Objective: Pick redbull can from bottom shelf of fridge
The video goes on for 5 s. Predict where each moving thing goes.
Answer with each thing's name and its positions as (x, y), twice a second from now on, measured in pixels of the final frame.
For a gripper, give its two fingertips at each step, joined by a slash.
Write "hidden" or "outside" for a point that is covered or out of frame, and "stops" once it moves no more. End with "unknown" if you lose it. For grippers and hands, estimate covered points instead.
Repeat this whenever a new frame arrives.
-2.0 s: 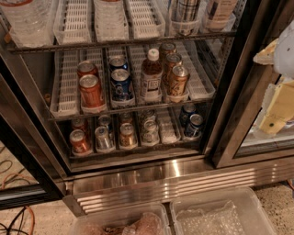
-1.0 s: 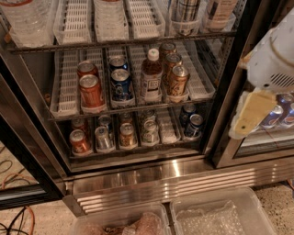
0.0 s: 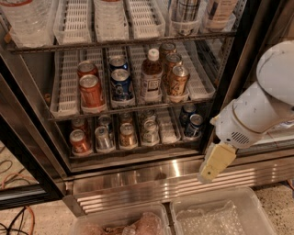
robot gripper with yellow fingers: (211, 122)/(203, 180) (203, 136)/(193, 192) (186, 155)/(168, 209) (172, 164)/(147, 217) (172, 162)/(145, 212) (169, 157)/(138, 204) (162, 154)/(127, 199) (163, 143)/(128, 191) (164, 138)/(128, 185) (172, 137)/(127, 177) (163, 139)/(115, 171)

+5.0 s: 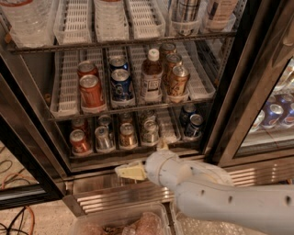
robot gripper with yellow fingers: (163, 139)/(115, 171) (157, 145)/(110, 177) (151, 151)/(104, 182) (142, 162)/(96, 194) (134, 172)/(87, 204) (129, 176)/(81, 207) (123, 178)/(74, 207) (116, 178)/(66, 204) (121, 177)/(70, 197) (123, 175)/(72, 195) (129, 173)/(78, 188)

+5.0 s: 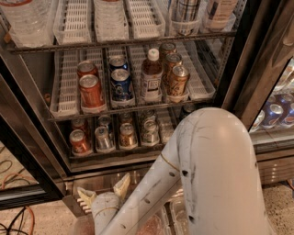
robot gripper with yellow fingers: (129, 173)/(78, 188) (133, 176)/(82, 186) (131, 176)/(80, 187) (126, 174)/(75, 189) (120, 172)/(70, 191) (123, 168)/(75, 187) (125, 164)/(79, 183) (123, 162)/(76, 183) (120, 160)/(74, 184) (119, 154)/(72, 176) (121, 149)/(74, 167)

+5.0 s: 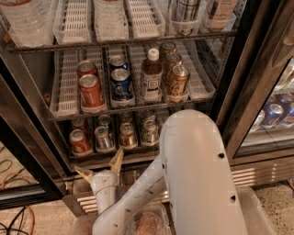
robot gripper with yellow fingers: (121, 149)/(74, 167) (119, 145)/(79, 160) (116, 141)/(84, 153) (115, 138)/(87, 148) (115, 137)/(87, 147) (116, 136)/(88, 145) (115, 135)/(88, 144) (113, 133)/(89, 141) (111, 134)/(93, 140) stops

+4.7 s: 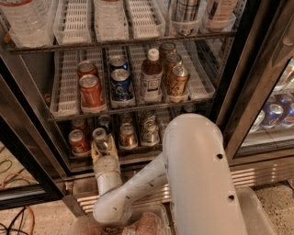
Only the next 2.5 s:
silver Red Bull can: (102, 140) (102, 141) (102, 143) (103, 147) (105, 156) (107, 162)
silver Red Bull can: (106, 127) (106, 127) (106, 127) (106, 130) (106, 134) (106, 137)
robot gripper with yellow fingers: (110, 134)/(93, 141) (110, 134)/(93, 142) (110, 134)/(93, 143) (111, 138)/(93, 147) (114, 146)/(95, 158) (116, 151)/(97, 164)

